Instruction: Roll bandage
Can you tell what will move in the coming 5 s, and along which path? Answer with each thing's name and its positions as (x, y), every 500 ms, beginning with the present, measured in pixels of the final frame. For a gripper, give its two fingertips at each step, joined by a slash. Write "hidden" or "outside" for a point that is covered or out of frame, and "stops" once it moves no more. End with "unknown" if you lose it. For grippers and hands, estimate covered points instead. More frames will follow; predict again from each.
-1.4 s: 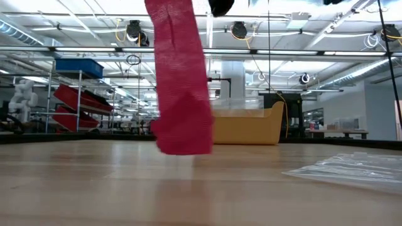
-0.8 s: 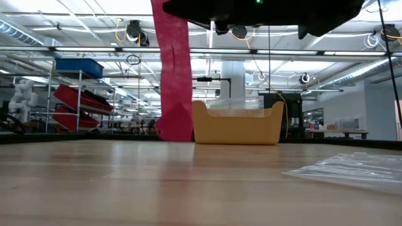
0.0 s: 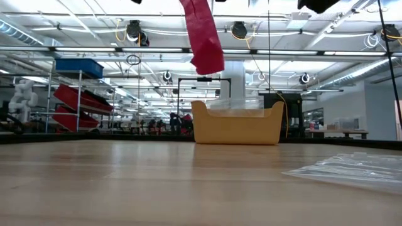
red bandage roll: (202, 28) (198, 27) (195, 26) (192, 25) (201, 23) (190, 24) (189, 24) (187, 24) (189, 28) (192, 14) (192, 11)
robot's left gripper: outside (169, 5)/(169, 4) (175, 16)/(174, 15) (178, 16)/(178, 16) (190, 20)/(190, 20) (186, 21)/(186, 21) (185, 16)/(185, 16) (185, 15)/(185, 15) (185, 15)/(185, 16) (184, 18)/(184, 19) (188, 34)/(188, 34)
robot's right gripper: outside outside outside outside (190, 2)/outside outside outside (211, 2)/(213, 16) (201, 39)/(204, 46) (223, 3)/(223, 3) outside

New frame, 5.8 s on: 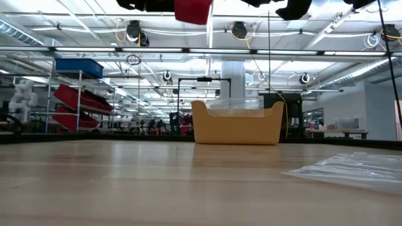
red bandage roll: (192, 6) (193, 24) (194, 38) (194, 35) (195, 36) (173, 23) (158, 18) (159, 19) (160, 20) (171, 31) (185, 23)
robot's left gripper: (195, 9)/(195, 9) (196, 5)/(196, 6) outside outside outside outside (195, 14)/(195, 14) (181, 5)/(181, 5) outside outside outside
robot's right gripper: outside (204, 15)/(199, 5) outside (202, 17)/(205, 35) (191, 24)/(191, 28) outside outside outside outside (161, 20)/(161, 20) (189, 14)/(189, 14)

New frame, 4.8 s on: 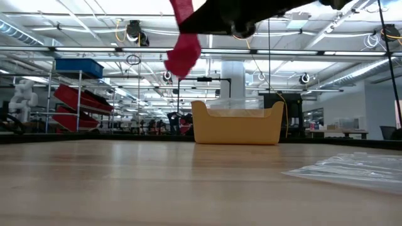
red bandage roll: (183, 30) (189, 11) (193, 2) hidden (177, 1) (182, 5) (156, 41) (166, 40) (174, 39) (176, 40) (177, 39)
robot's right gripper: (180, 28)/(180, 28) outside outside outside outside outside outside (214, 7)/(212, 25) (164, 20)/(166, 42) (159, 48)/(160, 52) (161, 63)/(161, 63)

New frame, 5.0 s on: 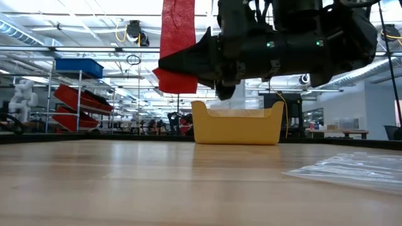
red bandage roll: (177, 39) (177, 30) (168, 7) (170, 11) (175, 8) (178, 3) (180, 3) (187, 1) stops
robot's left gripper: outside outside outside (177, 21)/(176, 20) (183, 11)/(182, 10) (185, 5)/(184, 4) outside outside outside outside outside
robot's right gripper: (161, 63)/(161, 63) (179, 58)/(179, 58) outside outside outside outside outside outside outside outside outside

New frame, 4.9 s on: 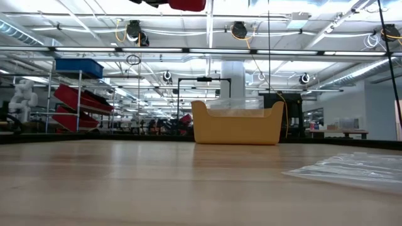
red bandage roll: (187, 2) (197, 1) (197, 1) (196, 1) (190, 2) (184, 2) (180, 3) (183, 5) (187, 6) (195, 5) hidden
robot's left gripper: outside outside outside outside outside outside outside outside outside (196, 5)/(196, 5) outside
robot's right gripper: outside (224, 3)/(222, 16) (200, 7)/(197, 22) outside/(186, 13) (184, 64)/(183, 74) (184, 42)/(185, 50) outside/(194, 7) (194, 8)/(195, 22) (191, 7)/(191, 7) (204, 42)/(204, 42) outside/(220, 3)

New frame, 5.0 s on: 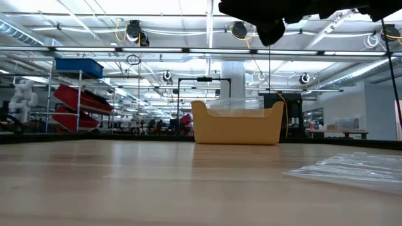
red bandage roll: hidden hidden (220, 9) (222, 7) (221, 8) (220, 11) (219, 14) (219, 22) (213, 35) (202, 37) (191, 39)
robot's left gripper: outside outside (218, 19)/(218, 17) (218, 17)/(219, 16) (218, 18)/(218, 17) (217, 22)/(217, 21) (216, 24)/(217, 23) (214, 30)/(215, 30) outside outside outside
robot's right gripper: outside/(220, 3) outside outside outside outside outside outside (234, 29)/(234, 29) (229, 75)/(228, 75) (220, 55)/(219, 56) (186, 47)/(195, 60)

